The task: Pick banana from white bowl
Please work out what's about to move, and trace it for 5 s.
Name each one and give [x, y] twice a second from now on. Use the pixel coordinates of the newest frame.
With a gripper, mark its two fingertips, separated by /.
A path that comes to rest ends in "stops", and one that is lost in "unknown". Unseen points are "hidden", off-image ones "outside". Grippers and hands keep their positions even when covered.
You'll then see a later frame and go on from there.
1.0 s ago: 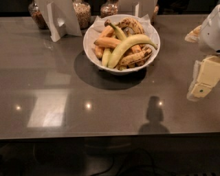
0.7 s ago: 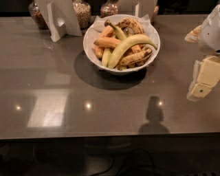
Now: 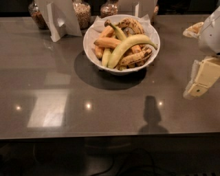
robot gripper: [184, 34]/[186, 97] [174, 22]/[175, 88] [166, 9]/[166, 77] [151, 2]/[156, 67] [147, 0]/[152, 63] [142, 1]/[149, 60] [132, 5]/[142, 50] [129, 18]/[136, 43] [127, 20]/[135, 45] [124, 23]/[134, 48] [122, 29]/[132, 51]

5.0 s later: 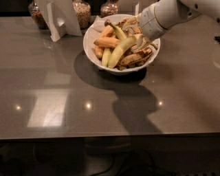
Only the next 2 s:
robot gripper: [122, 29]/[132, 51] [123, 33]/[131, 51] [124, 36]/[131, 51] [125, 35]/[132, 49] [126, 33]/[133, 46]

